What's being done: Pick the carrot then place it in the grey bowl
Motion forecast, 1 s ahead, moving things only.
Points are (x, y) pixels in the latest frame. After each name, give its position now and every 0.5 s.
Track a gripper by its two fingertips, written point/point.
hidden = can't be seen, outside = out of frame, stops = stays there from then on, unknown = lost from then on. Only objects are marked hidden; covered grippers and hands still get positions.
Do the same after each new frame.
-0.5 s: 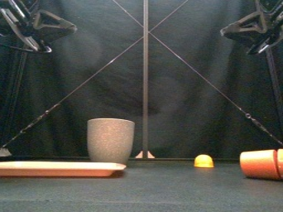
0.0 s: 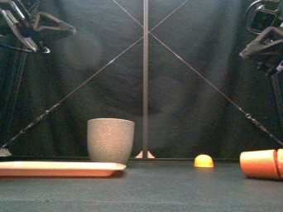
right gripper: (241, 54)/(241, 56) (266, 92)/(262, 92) (278, 111)/(262, 141)

